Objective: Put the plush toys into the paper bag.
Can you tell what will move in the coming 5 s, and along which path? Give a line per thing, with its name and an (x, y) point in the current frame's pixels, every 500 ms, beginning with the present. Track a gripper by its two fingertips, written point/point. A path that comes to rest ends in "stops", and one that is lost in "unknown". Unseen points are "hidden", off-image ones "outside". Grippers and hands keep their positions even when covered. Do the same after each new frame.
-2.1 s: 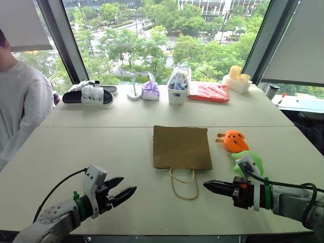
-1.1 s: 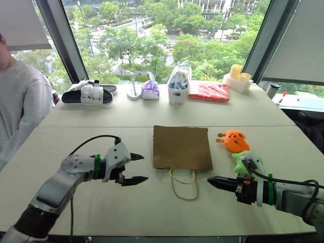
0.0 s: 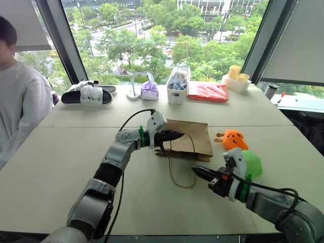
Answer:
green plush toy: (248, 164) (244, 162) (239, 160) (239, 160) (239, 160) (239, 160) (239, 160) (238, 159) (223, 161) (194, 152) (184, 148)
orange plush toy: (234, 141) (230, 140) (226, 139) (226, 139) (226, 139) (226, 139) (226, 139) (229, 139) (226, 139) stops
left gripper: (183, 132)/(184, 134) (187, 127)/(189, 129) (192, 120)/(194, 122) (200, 110)/(202, 112) (196, 105)/(197, 107) (192, 109)/(193, 110) (198, 111)/(199, 112) (197, 109)/(198, 110) (198, 111)/(200, 112) (203, 111)/(204, 113) (196, 104)/(198, 106)
right gripper: (191, 169)/(194, 167) (180, 157)/(185, 155) (174, 152)/(181, 148) (175, 155)/(184, 149) (177, 154)/(186, 148) (185, 148)/(195, 141) (236, 156)/(246, 155) (236, 160)/(239, 156) (219, 158)/(223, 155) (191, 149)/(197, 146) (181, 145)/(190, 138)

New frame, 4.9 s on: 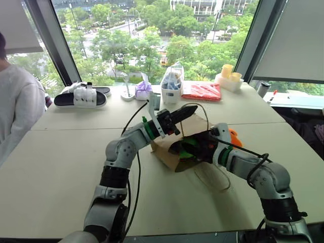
brown paper bag: (184, 143) (184, 144) (185, 144) (184, 141) (182, 138) (182, 138) (183, 140) (185, 140) (188, 140) (190, 140) (192, 140)
green plush toy: (186, 149) (184, 148) (185, 148) (184, 145) (183, 142) (182, 137) (182, 138) (181, 137) (181, 136) hidden hidden
orange plush toy: (226, 139) (226, 139) (226, 139) (227, 141) (229, 144) (213, 151) (201, 143) (197, 140) (200, 139) hidden hidden
left gripper: (196, 105)/(198, 106) (196, 104)/(198, 106) (196, 104)/(198, 106) (193, 97)/(195, 98) (190, 90)/(192, 91) (191, 87)/(193, 88) (191, 88)/(193, 90) (189, 88)/(190, 90) (189, 89)/(191, 91) (190, 88)/(191, 89) (192, 85)/(193, 87)
right gripper: (181, 145)/(189, 140) (198, 138)/(208, 134) (220, 130)/(231, 130) (220, 134)/(228, 133) (221, 137)/(225, 136) (203, 145)/(208, 142) (189, 137)/(196, 134) (200, 141)/(205, 137) (226, 156)/(229, 155) (231, 150)/(234, 149) (235, 123)/(237, 121)

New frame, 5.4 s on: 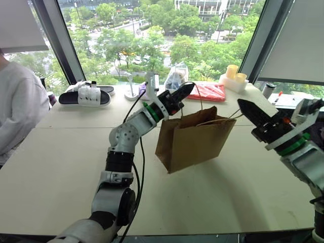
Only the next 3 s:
brown paper bag: (194, 139) (194, 136) (192, 135) (194, 135) (194, 136) (199, 139) (208, 141)
left gripper: (193, 83)/(195, 85) (182, 94)/(184, 96) (165, 100)/(169, 102) (155, 123)/(164, 129) (169, 133)/(179, 147) (179, 139)/(183, 143) (187, 129)/(191, 132)
right gripper: (237, 100)/(239, 99) (223, 116)/(225, 115) (204, 138)/(207, 136) (190, 143)/(192, 142) (186, 142)/(188, 141) (195, 141)/(197, 140) (213, 154)/(216, 153)

